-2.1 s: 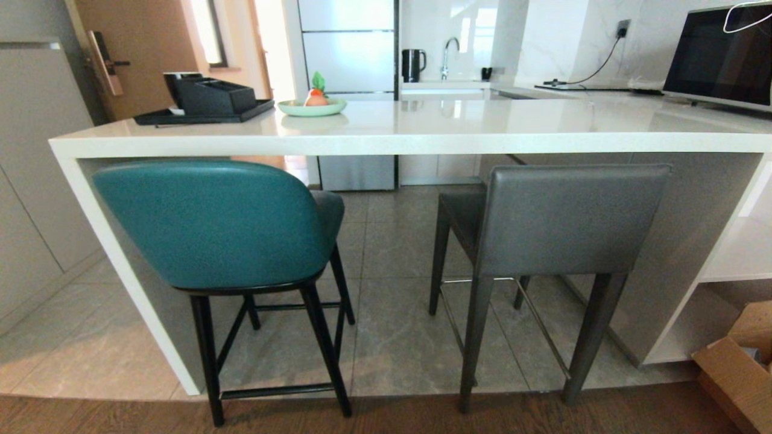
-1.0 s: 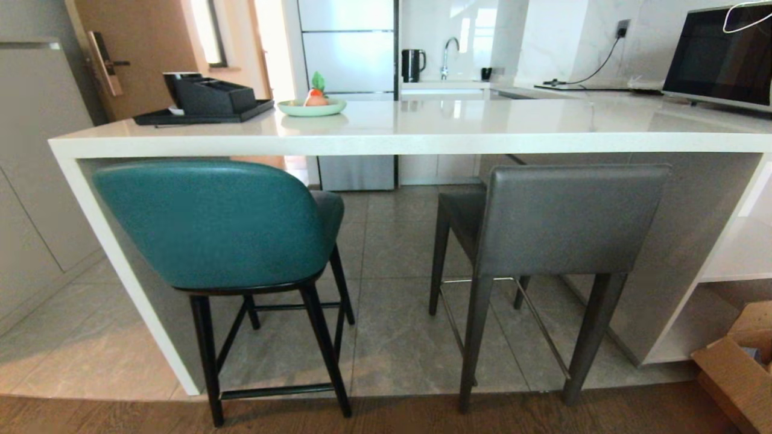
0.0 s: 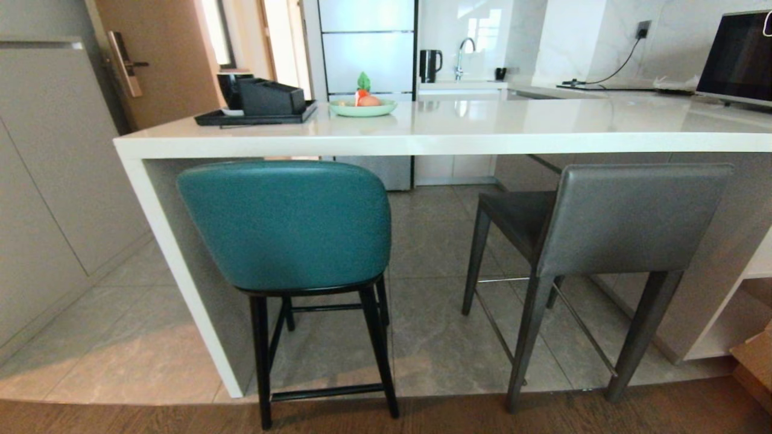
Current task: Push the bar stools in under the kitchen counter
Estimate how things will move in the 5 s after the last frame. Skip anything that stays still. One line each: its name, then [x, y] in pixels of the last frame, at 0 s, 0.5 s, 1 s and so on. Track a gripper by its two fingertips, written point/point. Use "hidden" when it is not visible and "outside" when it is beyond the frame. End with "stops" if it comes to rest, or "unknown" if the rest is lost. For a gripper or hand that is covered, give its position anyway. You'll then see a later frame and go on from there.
teal bar stool: [299, 268] [343, 268] [379, 268] [393, 282] [396, 305] [398, 328] [399, 352] [399, 352] [391, 350] stops

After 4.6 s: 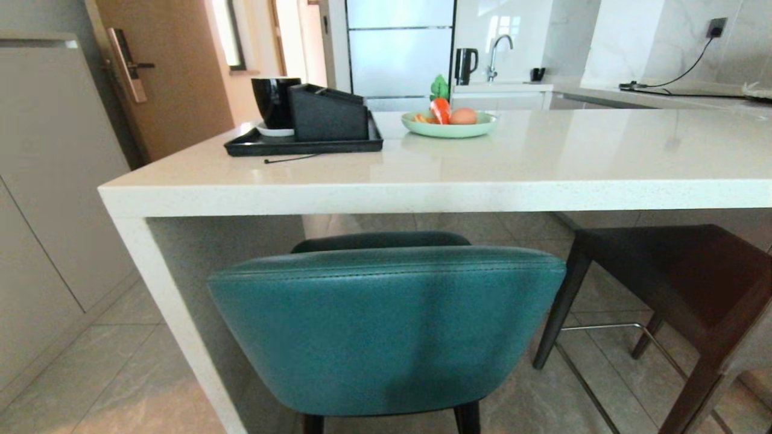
left gripper: outside outside [8, 421]/[17, 427] [93, 374]/[99, 380] [162, 337]/[167, 343] [208, 316]/[211, 322] [230, 304]/[234, 310] [240, 296]/[244, 302] [250, 290]/[253, 296] [260, 286]/[263, 292] [260, 290]/[263, 296]
right gripper: outside outside outside outside [710, 366]/[708, 372] [657, 342]/[654, 348] [625, 315]/[622, 321] [596, 294]/[593, 300] [579, 285]/[576, 291] [556, 276]/[554, 282] [542, 276]/[540, 282]

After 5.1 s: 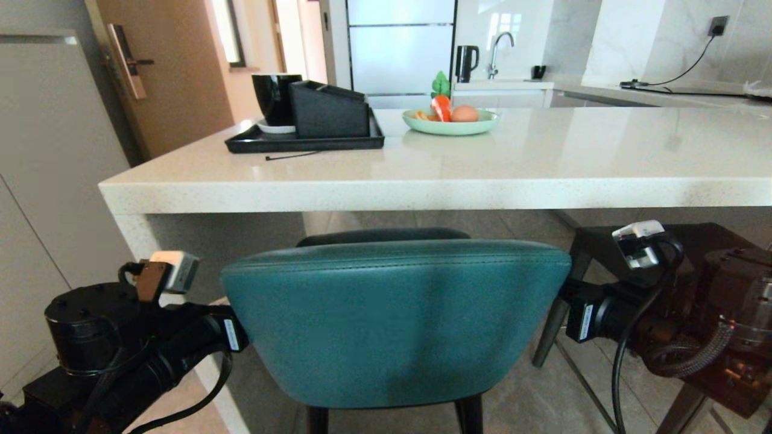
teal bar stool: [396, 345] [396, 345] [393, 346] [390, 346] [386, 342] [382, 310] [382, 295] stops
left gripper: [259, 291]/[263, 297] [259, 292]/[263, 298] [257, 299]/[261, 305] [254, 307]/[258, 313] [252, 314]/[255, 320] [251, 317]/[254, 323] [252, 301]/[256, 307] [256, 272]/[260, 276] [256, 258]/[260, 263] [252, 245]/[255, 250] [262, 241]/[265, 246]
right gripper: [540, 276]/[538, 282] [527, 286]/[524, 292] [522, 289]/[519, 295] [518, 292]/[515, 298] [514, 295]/[511, 301] [517, 296]/[514, 302] [532, 282]/[529, 288] [544, 262]/[542, 268] [543, 253]/[541, 259] stops

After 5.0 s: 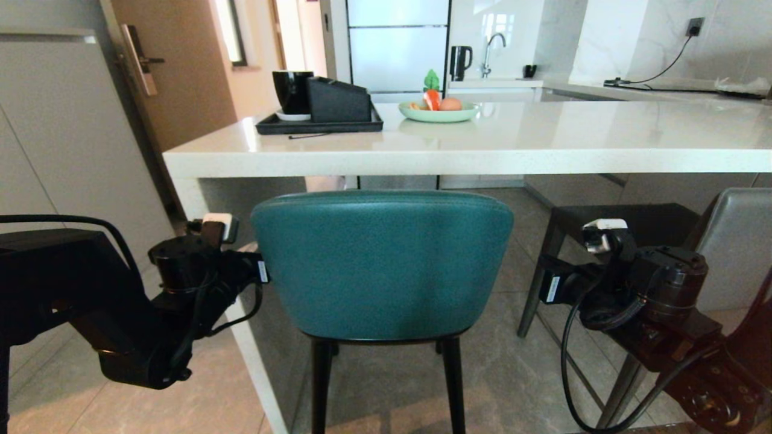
teal bar stool: [384, 295] [384, 294] [385, 293] [404, 292] [416, 294] [414, 294] [409, 296] [402, 303] stops
left gripper: [262, 241]/[265, 246] [264, 238]/[268, 243] [266, 236]/[270, 241] [288, 235]/[292, 240] [290, 231]/[293, 235] [298, 230]/[301, 235] [300, 232]/[304, 237] [293, 236]/[297, 241] stops
right gripper: [542, 256]/[539, 262] [540, 246]/[538, 252] [538, 236]/[536, 241] [528, 229]/[525, 234] [523, 222]/[520, 227] [516, 221]/[513, 226] [507, 223]/[504, 228] [505, 229]/[503, 234] [507, 233]/[504, 238] stops

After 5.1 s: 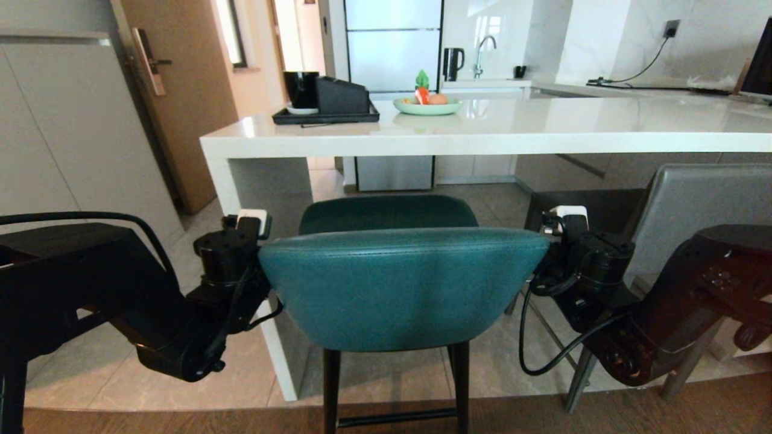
teal bar stool: [399, 305] [401, 304] [402, 304] [408, 316] [410, 327] [412, 337] [413, 340] [410, 340] [402, 347] [393, 354] [385, 362]
left gripper: [293, 237]/[297, 242] [295, 234]/[299, 238] [297, 230]/[300, 235] [297, 229]/[300, 234] [296, 240]/[300, 245] [296, 253]/[299, 258] [281, 252]/[285, 257] [271, 256]/[275, 261] [267, 264]/[270, 269] [263, 272]/[267, 277] [259, 280]/[263, 286]
right gripper: [508, 235]/[505, 240] [505, 233]/[503, 237] [504, 231]/[502, 236] [511, 236]/[509, 241] [517, 240]/[515, 244] [523, 242]/[521, 247] [523, 248]/[521, 253] [523, 258]/[521, 263] [520, 266]/[517, 272] [516, 274]/[513, 280] [511, 282]/[509, 288]

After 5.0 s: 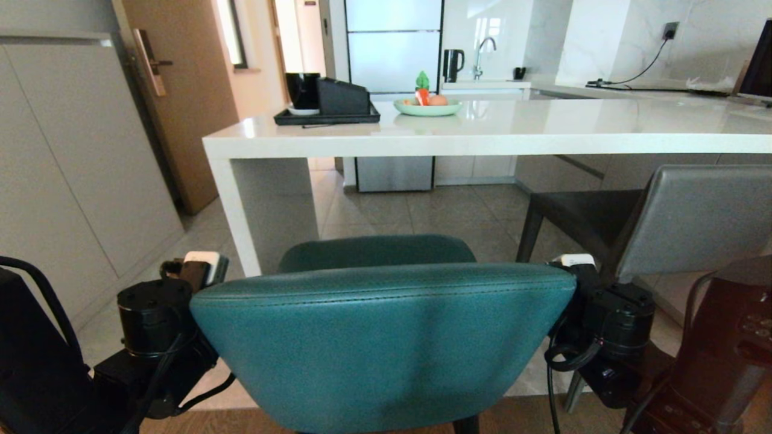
teal bar stool: [385, 362] [387, 348] [388, 339] [397, 334] [403, 335] [412, 347] [429, 352] [429, 352] [433, 355] [442, 363] [452, 375]
left gripper: [259, 280]/[263, 286] [261, 280]/[266, 293] [261, 276]/[267, 289] [270, 261]/[275, 271] [274, 256]/[279, 265] [289, 263]/[293, 271] [300, 277]/[304, 285] [277, 282]/[281, 289] [271, 269]/[275, 275] [279, 247]/[283, 253] [295, 259]/[299, 265]
right gripper: [511, 282]/[509, 288] [511, 284]/[509, 290] [509, 281]/[507, 287] [516, 277]/[513, 283] [527, 265]/[525, 271] [525, 264]/[522, 270] [542, 263]/[539, 269] [533, 274]/[530, 280] [533, 288]/[531, 294] [546, 304]/[544, 310] [547, 311]/[544, 317]

